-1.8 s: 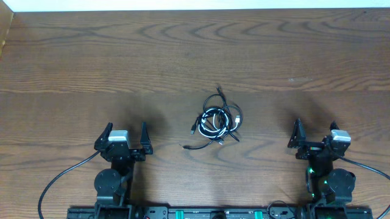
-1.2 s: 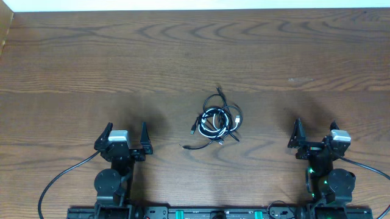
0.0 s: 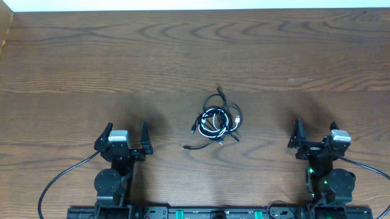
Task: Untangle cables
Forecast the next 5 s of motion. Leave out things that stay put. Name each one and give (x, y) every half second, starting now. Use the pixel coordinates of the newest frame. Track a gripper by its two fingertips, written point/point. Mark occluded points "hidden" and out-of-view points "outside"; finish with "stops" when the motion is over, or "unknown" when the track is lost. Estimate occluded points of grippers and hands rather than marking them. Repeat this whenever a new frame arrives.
robot's left gripper: (113, 124)/(144, 123) (113, 124)/(144, 123) (113, 124)/(144, 123) (96, 115)/(132, 113) (64, 135)/(109, 135) (86, 80)/(130, 86) (136, 92)/(163, 93) (147, 112)/(167, 98) (176, 122)/(204, 114) (202, 115)/(232, 117) (215, 121)/(231, 122)

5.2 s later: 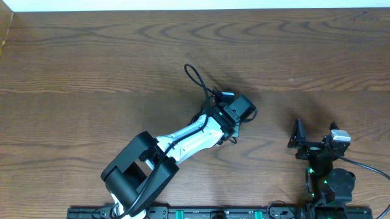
black cable: (218, 119) (218, 106) (204, 114) (210, 124) (211, 126) (211, 126) (211, 126) (205, 127) (175, 130) (200, 121) (223, 119)
white cable: (216, 123) (214, 111) (201, 113) (203, 125) (204, 128) (204, 128) (204, 128) (199, 130) (174, 140) (196, 134) (218, 132)
robot's left gripper: (220, 123)/(224, 123) (221, 101)/(223, 101) (199, 102)/(201, 101) (189, 125)/(208, 103) (164, 136)/(192, 128) (175, 135)/(199, 124) (176, 122)/(190, 114) (180, 120)/(181, 120) (170, 109)/(172, 109) (205, 107)/(206, 107) (215, 99)/(216, 100)
robot's right gripper: (298, 121)/(331, 124) (298, 121)/(331, 124) (298, 121)/(331, 124) (297, 119)/(323, 125) (286, 122)/(306, 124) (281, 125)/(300, 124) (280, 125)/(300, 124) (278, 126)/(297, 125) (272, 130)/(288, 127) (265, 135)/(277, 134) (254, 135)/(262, 137)

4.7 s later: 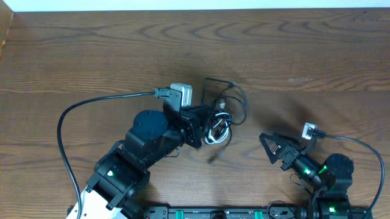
black cable: (224, 114) (223, 122) (222, 131) (221, 139) (225, 131) (229, 126) (209, 118) (193, 112) stops
white cable: (218, 127) (218, 135) (218, 143) (218, 151) (218, 144) (229, 139) (210, 124) (194, 114) (196, 114) stops
robot's left gripper: (210, 108)/(212, 108) (215, 96)/(216, 96) (227, 108)/(227, 108) (235, 116)/(236, 117) (215, 117)/(216, 117) (183, 100)/(184, 100) (158, 105)/(159, 104) (151, 107)/(152, 106) (188, 111)/(189, 111) (197, 115)/(217, 124) (165, 125)/(193, 125)
robot's right gripper: (261, 136)/(272, 135) (246, 139)/(254, 139) (237, 134)/(245, 132) (231, 129)/(235, 130) (230, 130)/(230, 130) (245, 124)/(245, 124) (287, 100)/(287, 100) (300, 99)/(301, 97) (268, 114)/(271, 115) (251, 124)/(262, 125) (231, 135)/(248, 132)

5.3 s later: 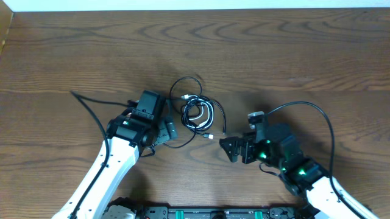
black cable: (193, 111) (190, 112) (189, 114) (191, 115) (193, 117) (194, 132) (195, 133) (196, 127) (198, 127) (199, 130) (201, 133)
white cable: (198, 114) (198, 114) (199, 114) (202, 112) (203, 111) (202, 125) (203, 126) (205, 122) (205, 122) (204, 124) (203, 127)
robot's left gripper: (139, 140)/(168, 130) (119, 135)/(142, 112) (115, 139)/(137, 114) (114, 142)/(137, 118) (117, 142)/(141, 119) (148, 122)/(177, 120) (157, 125)/(183, 125) (159, 125)/(184, 132) (162, 122)/(182, 132) (179, 120)/(192, 129) (186, 114)/(194, 120)
robot's right gripper: (220, 141)/(242, 136) (210, 117)/(236, 111) (207, 111)/(222, 104) (212, 105)/(212, 105) (212, 105)/(212, 105) (207, 117)/(207, 117) (207, 111)/(207, 111) (209, 105)/(209, 105) (205, 113)/(205, 113) (203, 119)/(203, 119) (203, 121)/(203, 121)

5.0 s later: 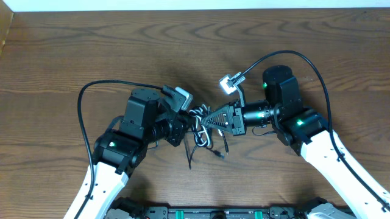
black cable: (201, 133) (214, 130) (224, 128) (224, 127) (224, 127) (223, 124) (202, 110) (197, 106) (197, 106) (199, 106) (201, 109)
white cable: (203, 127) (225, 129) (242, 130) (241, 128) (241, 128) (240, 130) (213, 118) (207, 115) stops
robot's left gripper: (186, 114)/(194, 120) (185, 121)/(186, 122) (162, 118)/(163, 119) (158, 119)/(163, 120) (157, 120)/(164, 121) (156, 120)/(164, 121) (157, 125)/(165, 126) (152, 126)/(176, 123) (175, 122)/(196, 113) (182, 126)/(197, 119) (189, 122)/(190, 121)
robot's right gripper: (203, 121)/(203, 121) (213, 119)/(213, 119) (238, 115)/(239, 115) (229, 115)/(252, 113) (222, 132)/(237, 130) (227, 137)/(229, 137) (191, 114)/(198, 116) (193, 118)/(214, 124) (242, 107)/(272, 116) (247, 109)/(278, 119) (245, 111)/(275, 121)

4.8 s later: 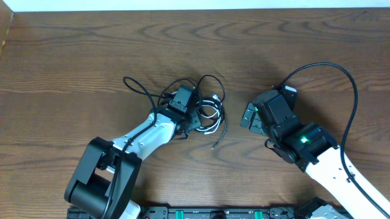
black cable: (199, 107) (205, 111) (208, 114) (215, 115) (225, 117) (229, 117) (229, 117) (230, 117) (230, 117) (228, 118) (223, 120)
white cable: (207, 116) (207, 119) (208, 123) (216, 125) (227, 128) (230, 130) (231, 130) (232, 130) (233, 130) (229, 131) (221, 133)
robot's left gripper: (186, 124)/(193, 121) (188, 121)/(189, 120) (190, 115)/(192, 115) (206, 113)/(207, 113) (179, 104)/(181, 105) (169, 111)/(180, 112) (178, 123)/(198, 117) (202, 148)/(222, 139) (210, 137)/(228, 129) (211, 135)/(220, 132) (205, 134)/(207, 134)
robot's right gripper: (247, 110)/(277, 119) (238, 116)/(268, 125) (216, 122)/(243, 122) (224, 127)/(237, 127) (251, 126)/(264, 129) (238, 123)/(256, 125) (242, 111)/(271, 115) (255, 112)/(285, 120) (261, 115)/(291, 127) (266, 116)/(296, 129) (267, 119)/(297, 132)

